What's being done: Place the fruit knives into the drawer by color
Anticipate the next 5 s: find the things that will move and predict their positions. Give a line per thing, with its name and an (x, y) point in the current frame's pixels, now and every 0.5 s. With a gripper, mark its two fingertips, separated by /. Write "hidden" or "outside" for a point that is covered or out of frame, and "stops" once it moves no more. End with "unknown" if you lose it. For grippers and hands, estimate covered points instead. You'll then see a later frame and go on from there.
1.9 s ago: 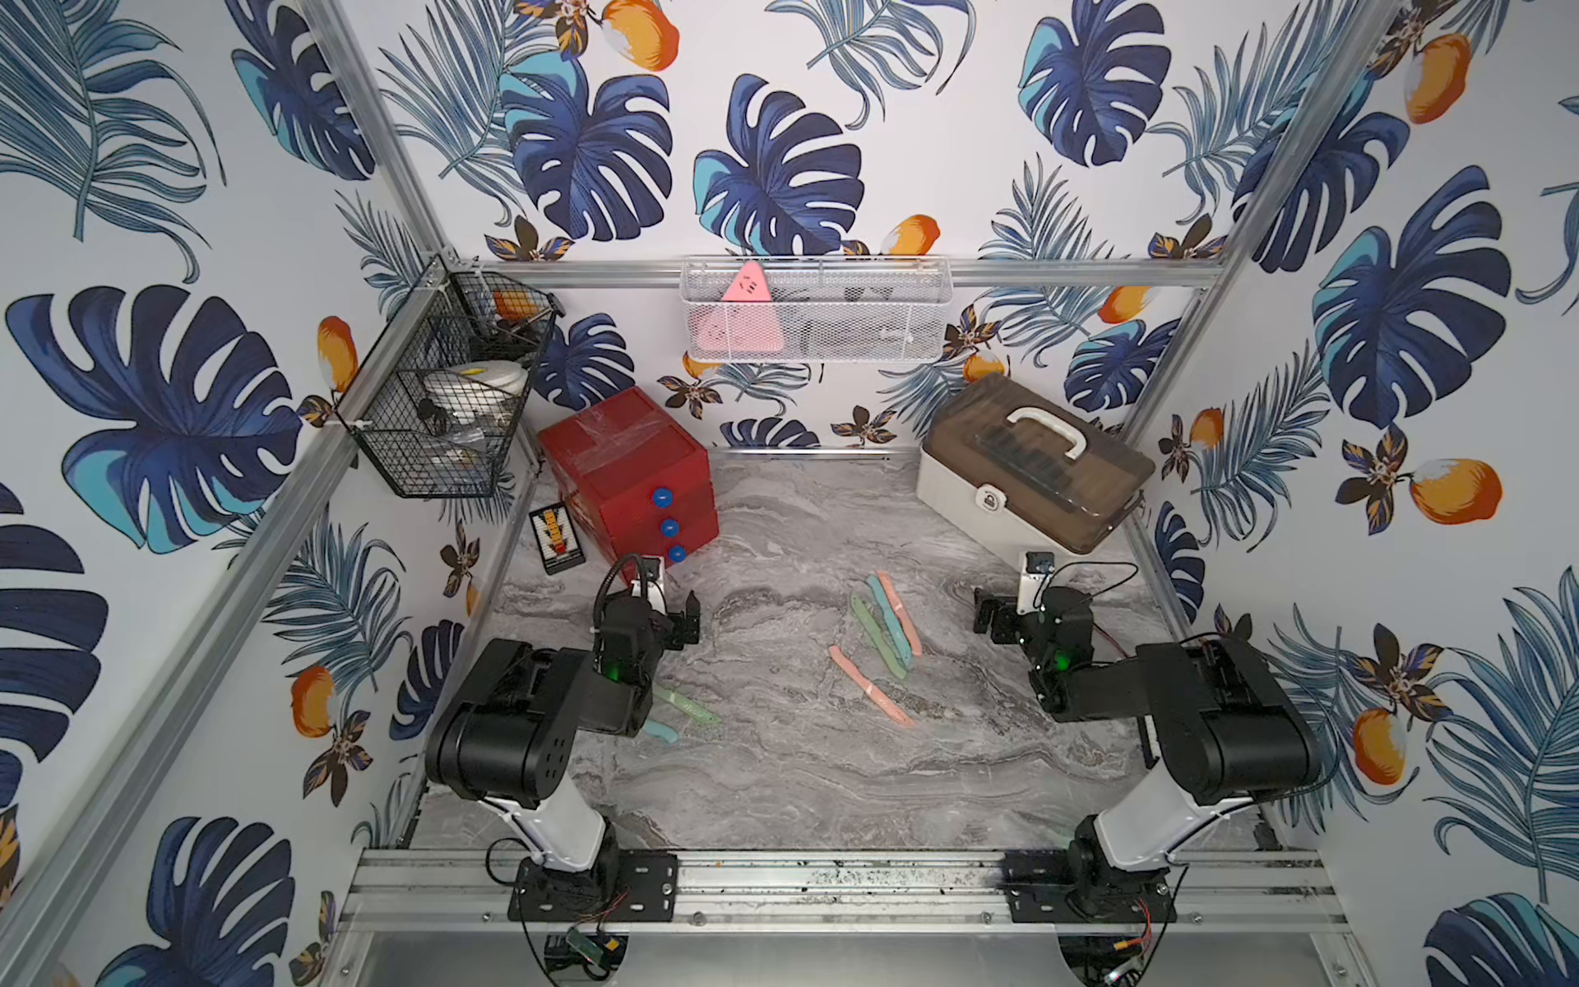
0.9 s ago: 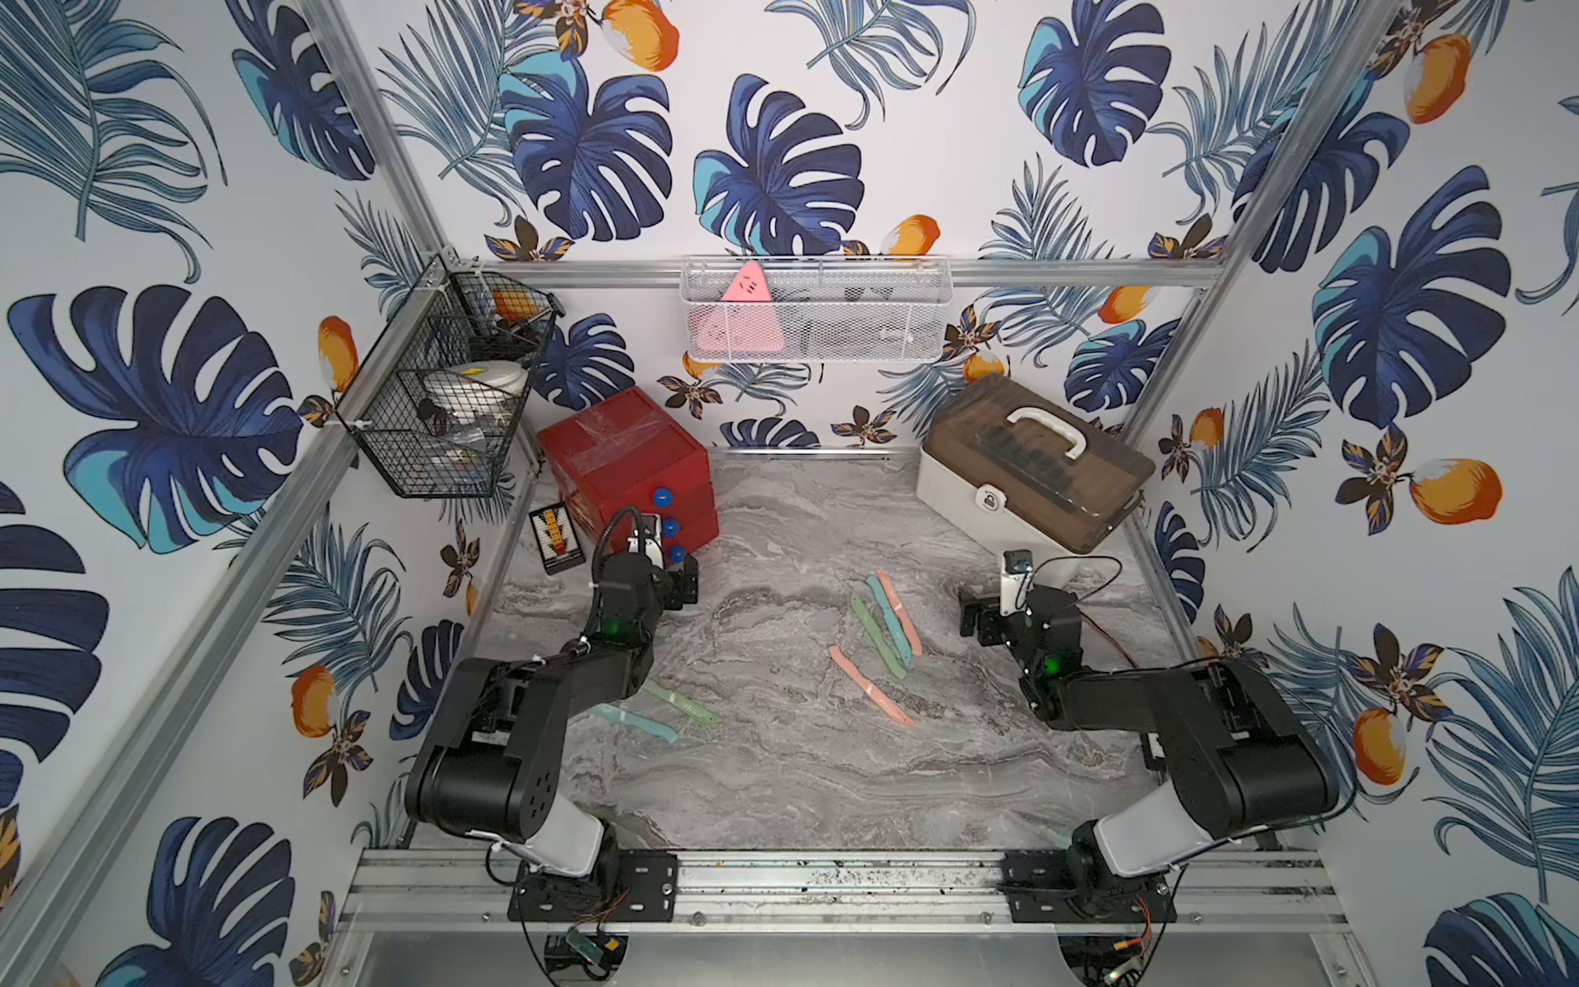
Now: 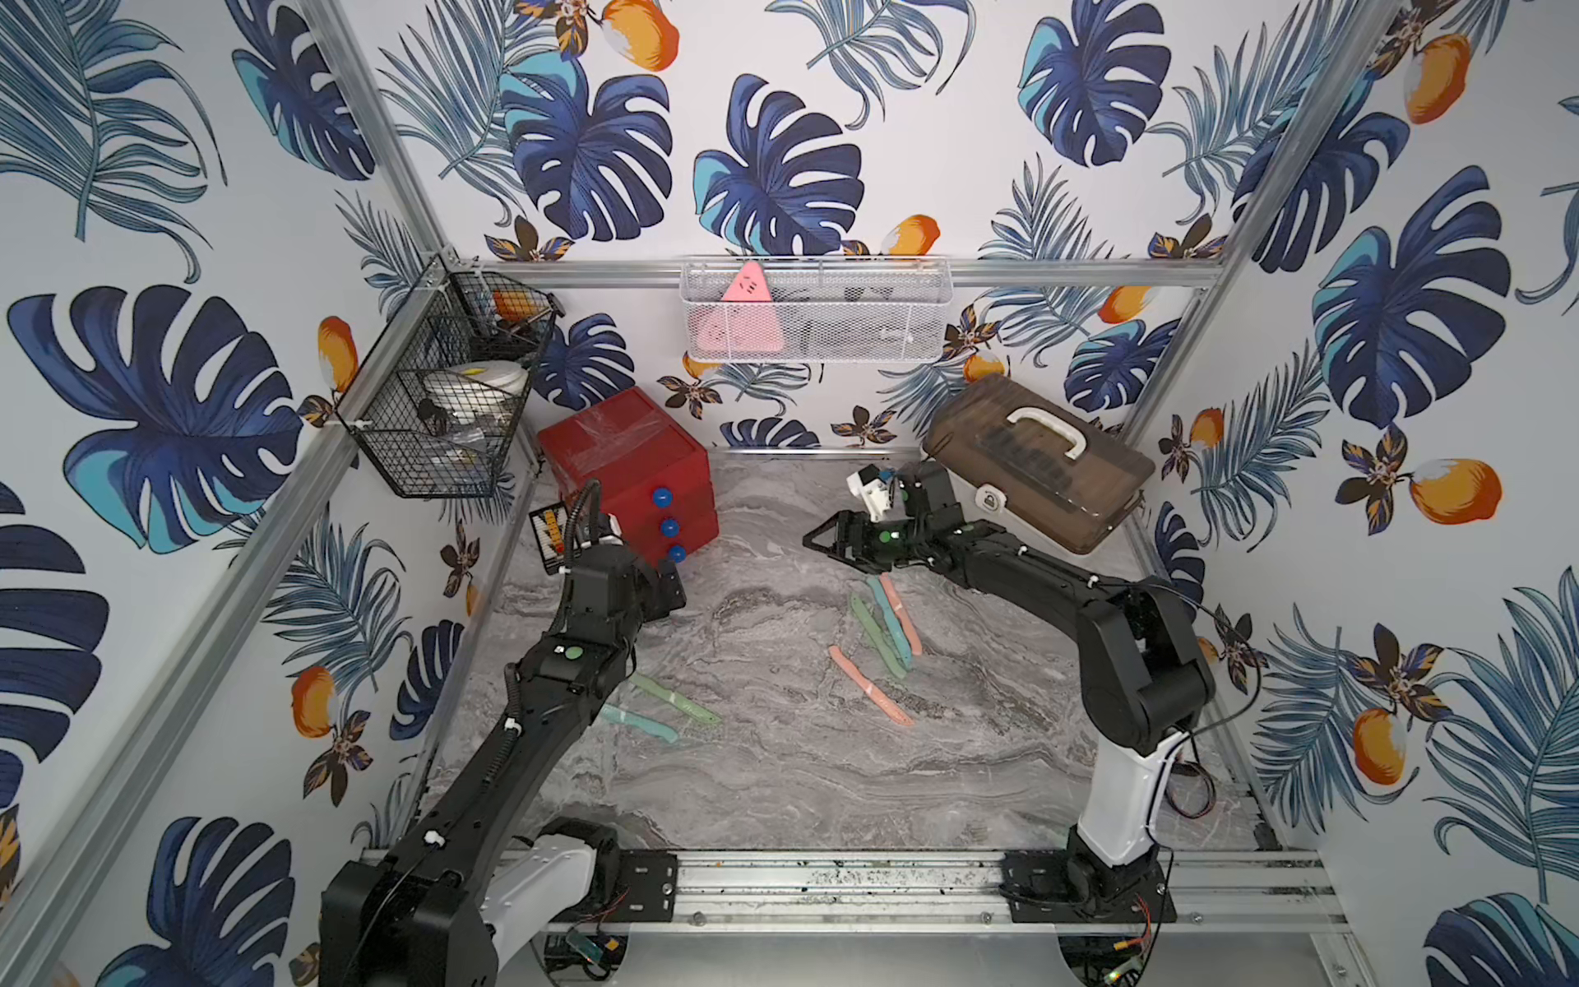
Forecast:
red drawer cabinet with blue knobs: (629, 484) (629, 484) (629, 484) (629, 484) (641, 477) (653, 470) (654, 478) (650, 508) (652, 537) stops
red top drawer with blue knob: (627, 461) (627, 461) (627, 461) (627, 461) (639, 455) (651, 448) (653, 456) (650, 485) (649, 512) stops
red middle drawer with blue knob: (634, 491) (634, 491) (634, 491) (634, 491) (645, 484) (656, 478) (658, 486) (655, 514) (654, 542) stops
robot's left gripper: (605, 580)/(668, 563) (576, 600)/(578, 598) (555, 578)/(557, 576) (565, 532)/(566, 531) (584, 499)/(585, 497) (601, 495)/(602, 494) (616, 524)/(618, 522) (619, 564)/(620, 563) (622, 616)/(623, 615) (606, 603)/(627, 577) (587, 606)/(635, 568)
robot's right gripper: (804, 541)/(827, 553) (738, 534)/(739, 535) (750, 493)/(750, 494) (741, 494)/(741, 495) (744, 493)/(744, 494) (722, 499)/(722, 500) (724, 501)/(724, 502) (722, 528)/(722, 529) (725, 537)/(727, 549) (746, 469)/(767, 507) (769, 572)/(812, 579)

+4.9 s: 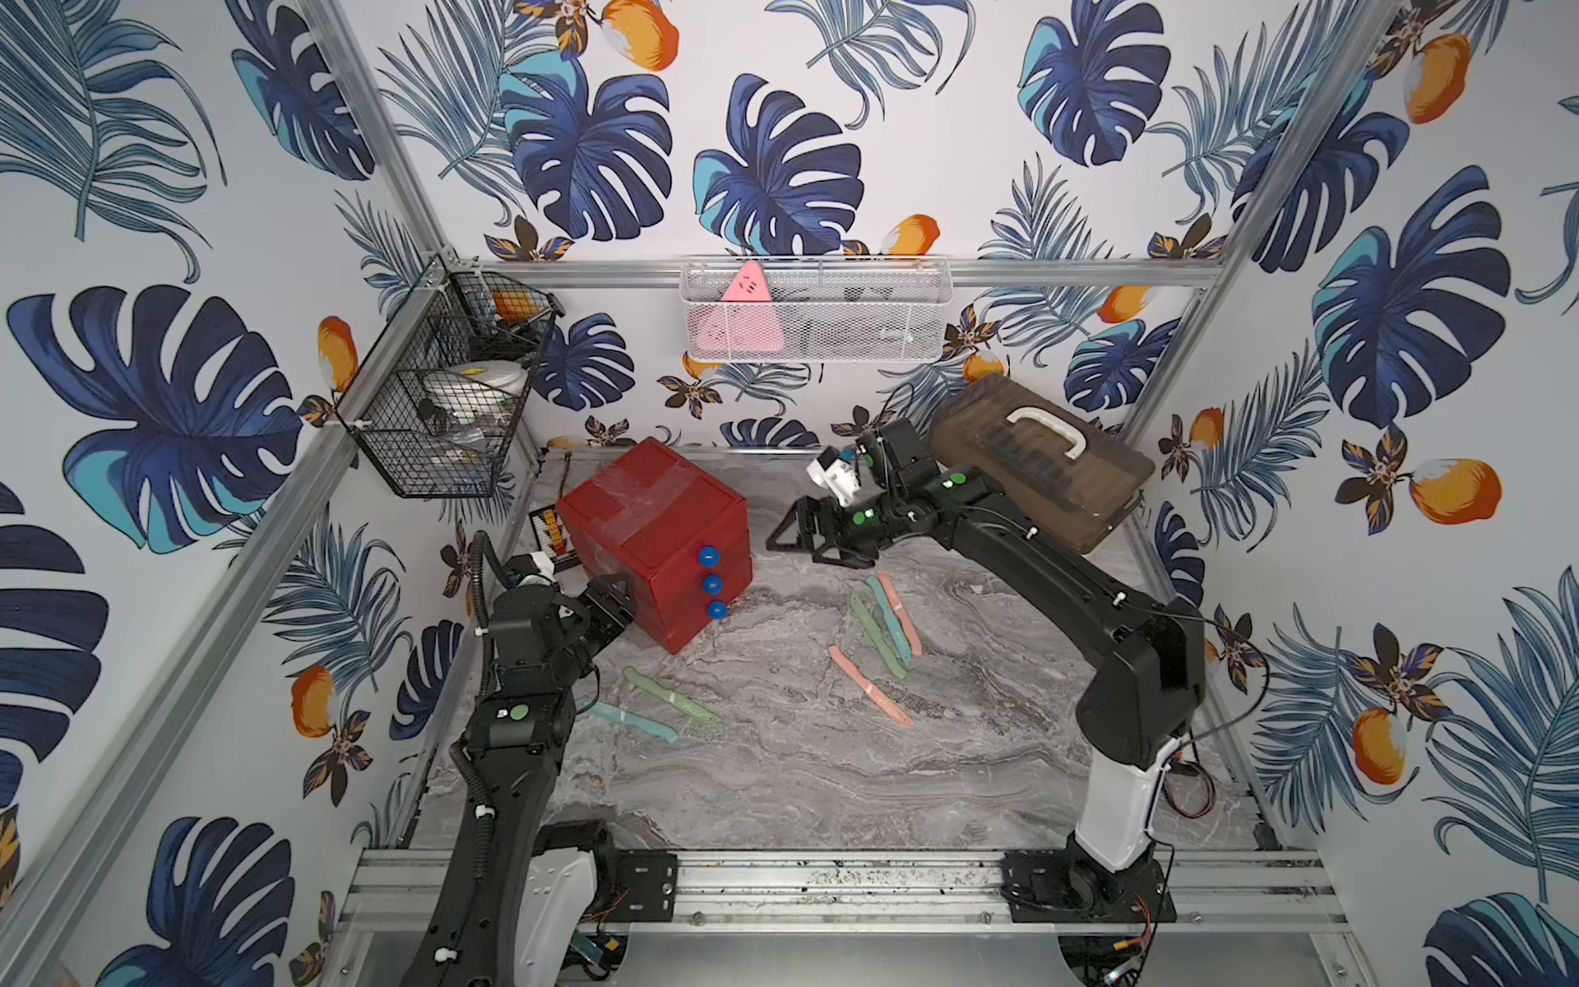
red top drawer with blue knob: (656, 518) (656, 518) (656, 518) (656, 518) (656, 518) (661, 518) (678, 529) (700, 547) stops
robot's left gripper: (600, 602)/(630, 576) (563, 610)/(625, 576) (579, 609)/(638, 572) (648, 542)/(708, 522) (647, 521)/(693, 502) (664, 506)/(672, 503) (669, 506)/(675, 503) (672, 504)/(678, 501) (675, 498)/(683, 495) (655, 500)/(710, 479) (688, 540)/(755, 534)
robot's right gripper: (766, 547)/(810, 559) (766, 582)/(806, 590) (743, 577)/(774, 603) (720, 547)/(741, 585) (703, 547)/(718, 578) (701, 545)/(709, 564) (709, 554)/(715, 568) (739, 585)/(745, 599) (742, 587)/(758, 623) (790, 587)/(814, 629) (824, 663)/(873, 671)

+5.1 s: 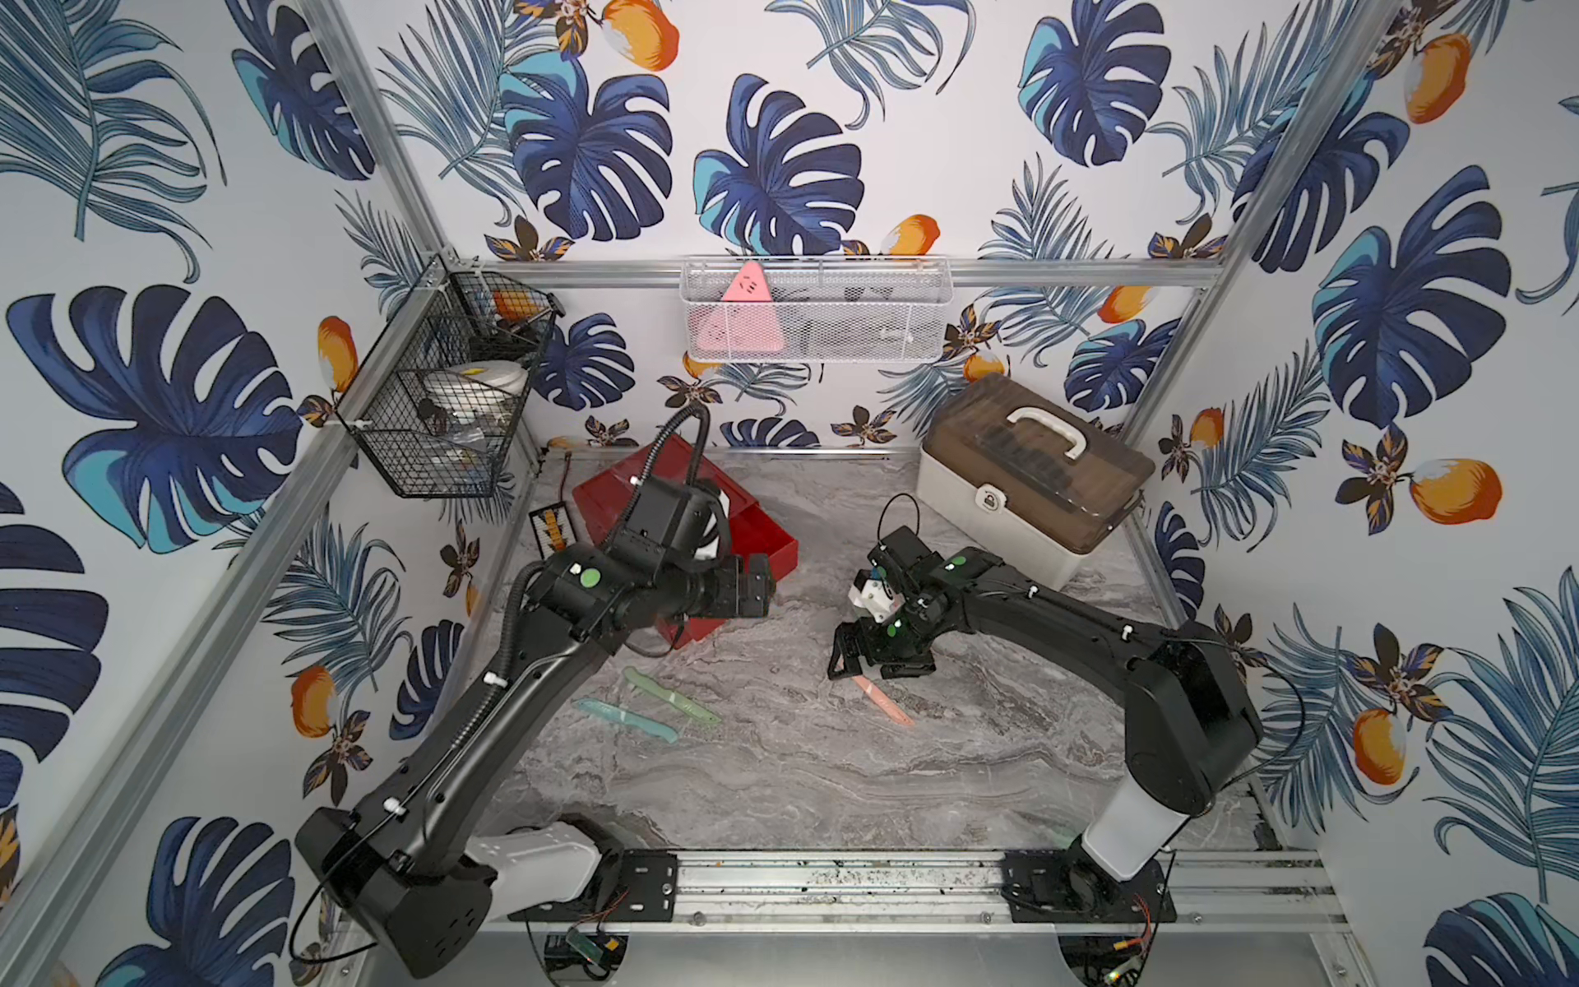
pink fruit knife: (868, 683) (868, 683) (867, 685) (866, 686) (866, 688) (868, 693) (875, 686) (885, 671) (878, 648) (821, 601) (750, 553)
robot's left gripper: (706, 586)/(775, 586) (752, 689)/(824, 702) (755, 692)/(826, 703) (749, 699)/(819, 707) (744, 704)/(814, 708) (745, 704)/(815, 708) (744, 703)/(814, 709) (762, 680)/(833, 690) (749, 597)/(821, 603) (721, 529)/(795, 533) (690, 497)/(764, 494)
robot's right gripper: (830, 675)/(881, 676) (831, 693)/(875, 681) (839, 699)/(876, 684) (845, 700)/(873, 686) (852, 684)/(862, 679) (854, 683)/(861, 679) (858, 671)/(866, 668) (875, 649)/(883, 647) (879, 619)/(888, 621) (817, 566)/(823, 575) (743, 534)/(748, 543)

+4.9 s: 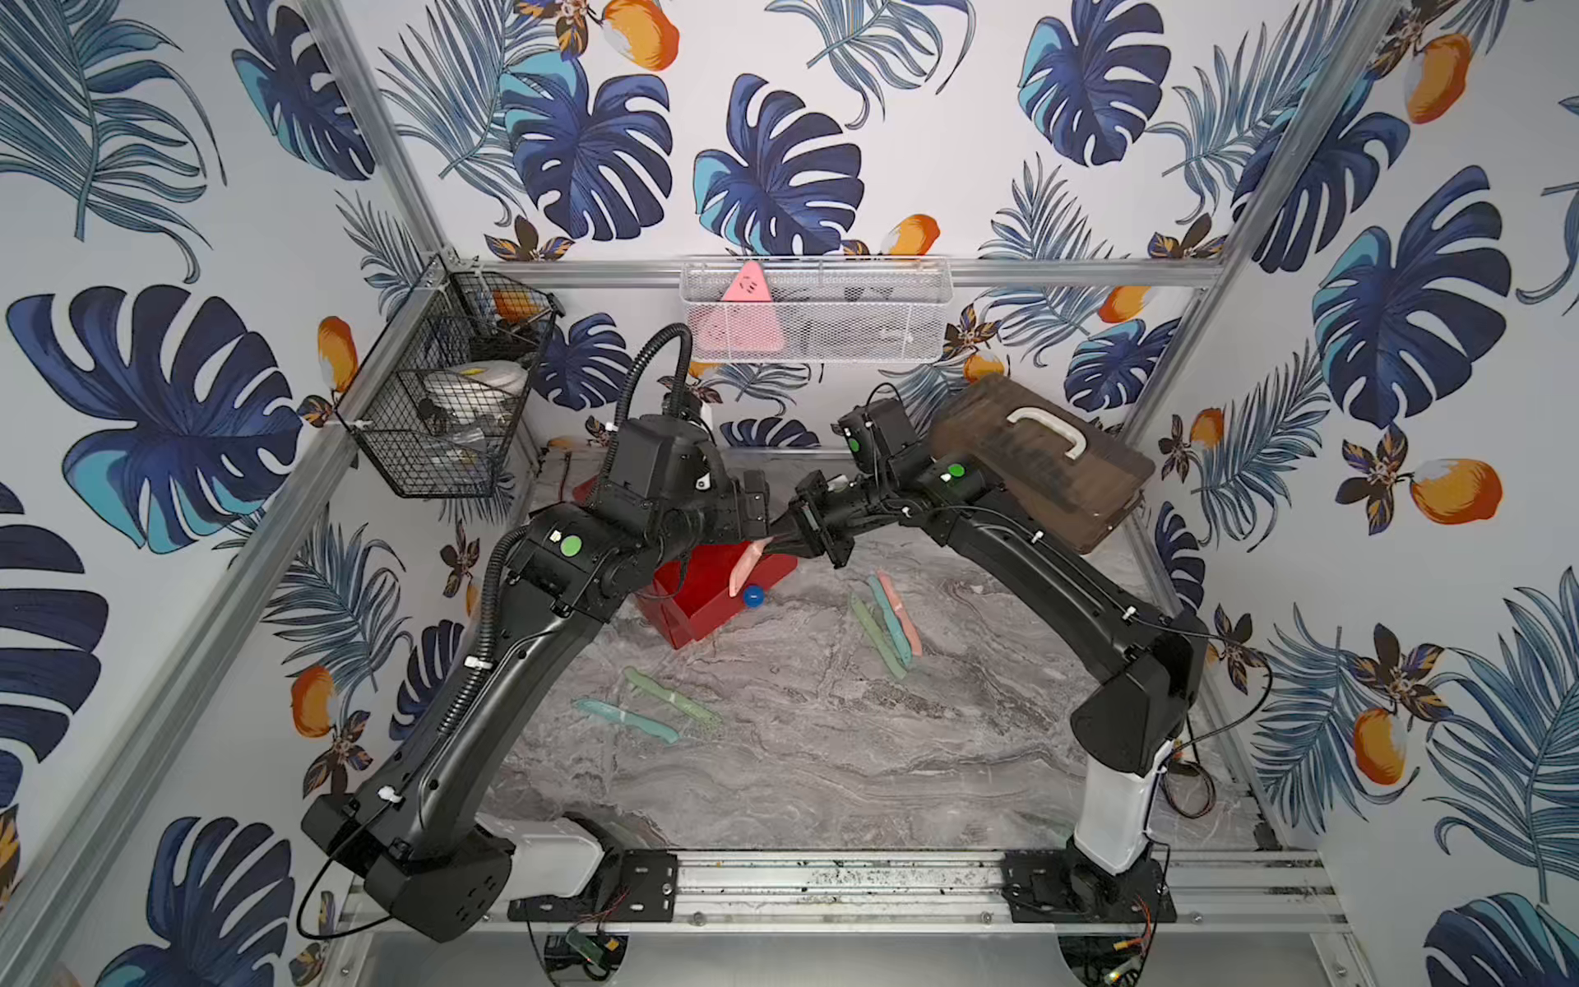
pink fruit knife: (755, 553) (735, 553) (721, 562) stops
robot's left gripper: (692, 492)/(768, 490) (678, 510)/(751, 505) (675, 517)/(745, 511) (690, 545)/(757, 541) (784, 609)/(849, 626) (805, 659)/(870, 676) (803, 661)/(868, 678) (800, 664)/(865, 681) (803, 660)/(868, 677) (816, 648)/(881, 665) (804, 592)/(871, 602)
robot's right gripper: (756, 538)/(761, 547) (728, 540)/(733, 549) (716, 513)/(727, 540) (798, 491)/(831, 540) (865, 594)/(922, 603) (896, 616)/(932, 614) (897, 615)/(926, 612) (904, 617)/(913, 616) (912, 616)/(920, 616) (927, 614)/(936, 614) (918, 595)/(927, 598)

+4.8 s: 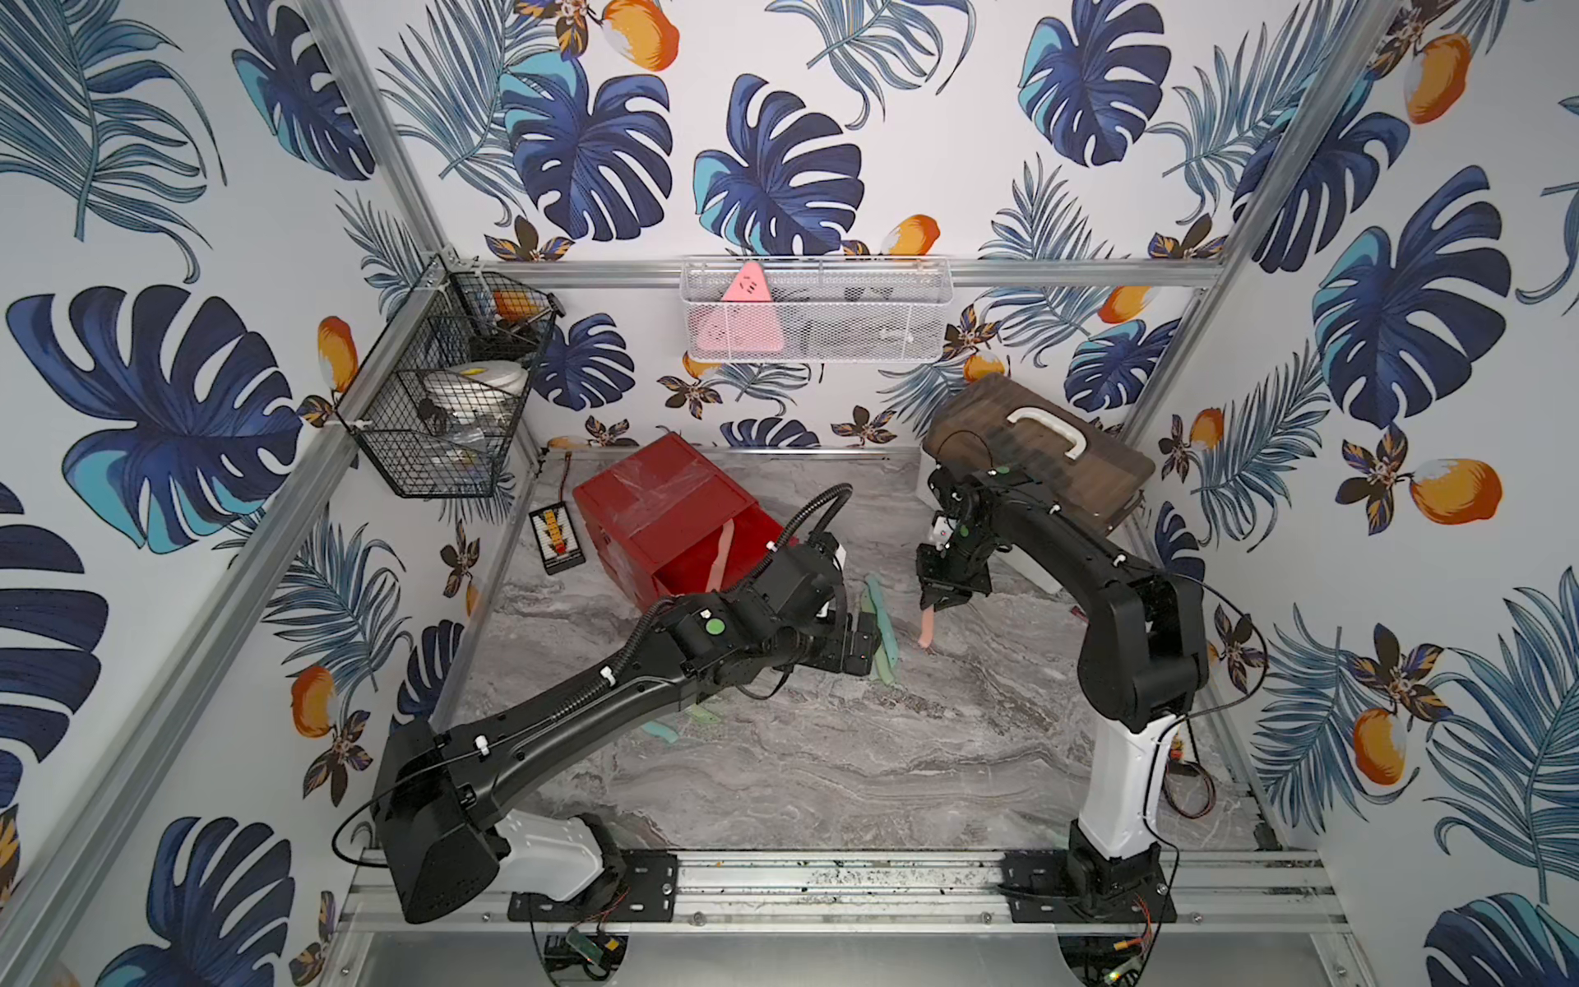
red top drawer with blue knob: (706, 553) (706, 553) (706, 553) (706, 553) (706, 553) (706, 553) (706, 553) (680, 527) (670, 515) (672, 510) (692, 506)
pink fruit knife: (930, 602) (905, 580) (794, 572) (747, 574) (734, 572) (738, 570) (738, 570) hidden hidden hidden hidden
robot's left gripper: (814, 624)/(880, 638) (776, 541)/(843, 544) (725, 497)/(792, 493) (709, 476)/(775, 468) (720, 481)/(784, 472) (720, 510)/(781, 501) (711, 493)/(714, 492) (709, 494)/(712, 494) (709, 495)/(711, 494) (705, 496)/(733, 486) (737, 494)/(767, 486)
robot's right gripper: (924, 606)/(933, 608) (896, 580)/(905, 585) (787, 571)/(795, 578) (732, 559)/(740, 570) (729, 524)/(753, 564) (783, 548)/(811, 586) (785, 576)/(786, 578) (747, 551)/(750, 555) (737, 522)/(749, 549) (813, 452)/(821, 532) (855, 454)/(859, 532)

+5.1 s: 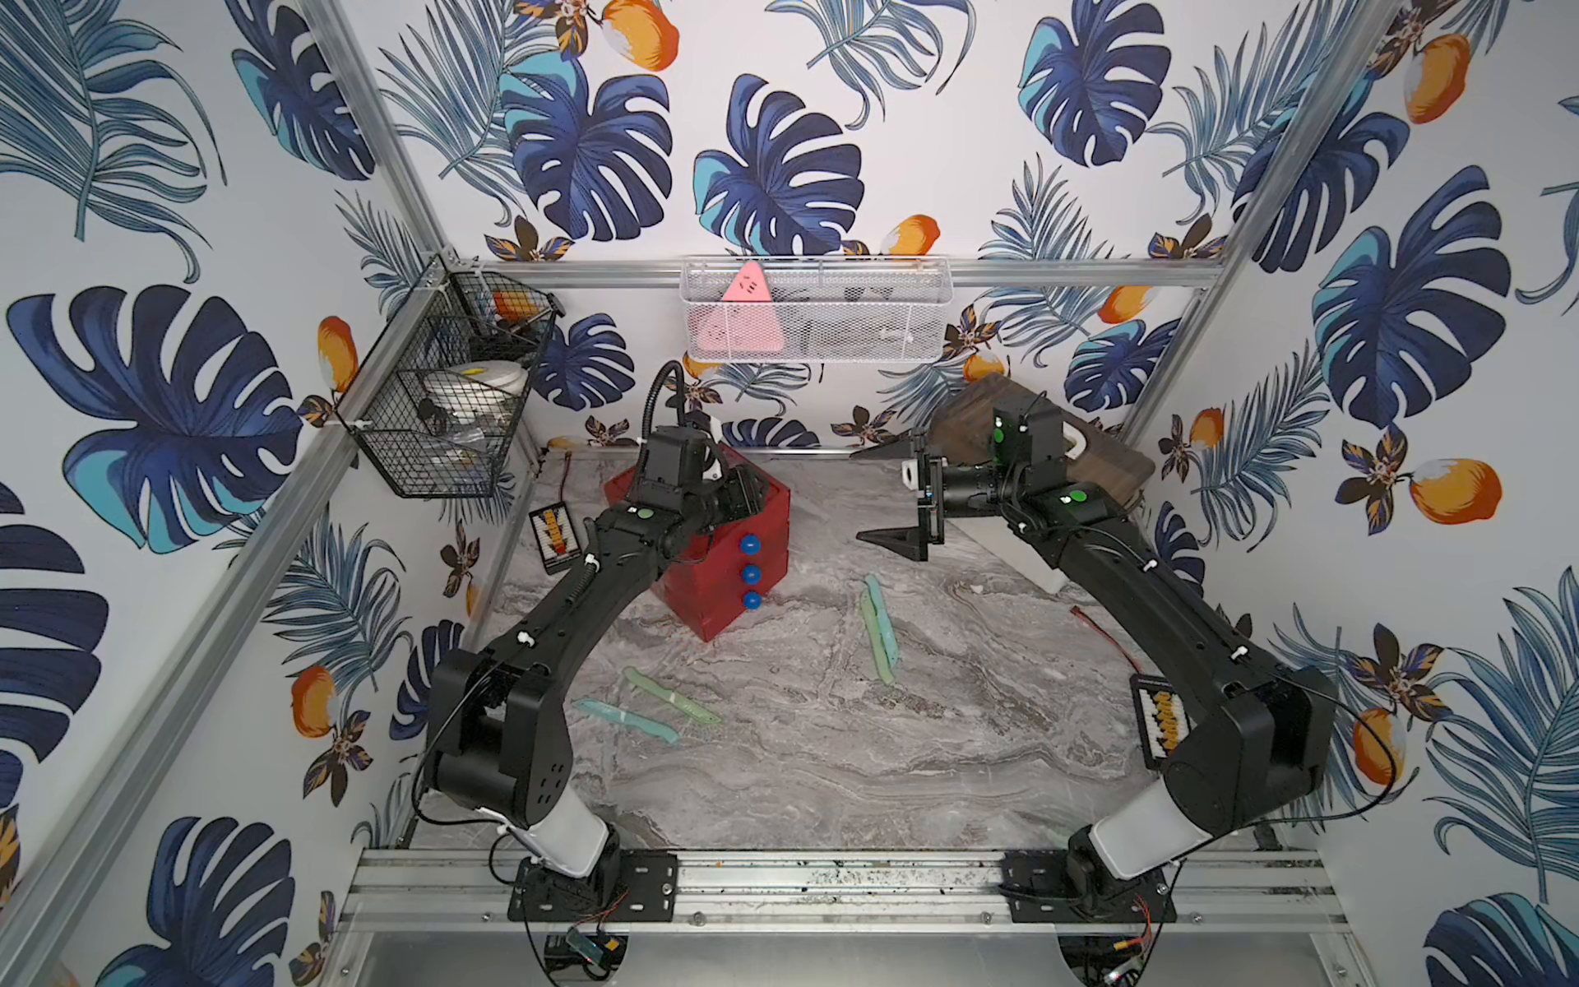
red middle drawer with blue knob: (701, 538) (701, 538) (704, 539) (706, 540) (706, 540) (706, 540) (706, 533) (706, 528) (725, 555) (730, 565) (735, 575)
robot's left gripper: (739, 495)/(769, 487) (742, 492)/(773, 485) (746, 516)/(780, 509) (765, 482)/(820, 476) (769, 505)/(828, 507) (731, 488)/(739, 487) (729, 491)/(736, 489) (729, 487)/(737, 485) (725, 483)/(733, 480) (720, 481)/(729, 477) (693, 484)/(742, 465)
robot's right gripper: (853, 457)/(858, 533) (864, 467)/(869, 537) (850, 468)/(861, 530) (854, 524)/(889, 567) (846, 593)/(873, 618) (765, 568)/(770, 595) (747, 565)/(747, 584) (744, 562)/(744, 579) (762, 588)/(762, 606) (768, 610)/(769, 644) (817, 594)/(817, 642)

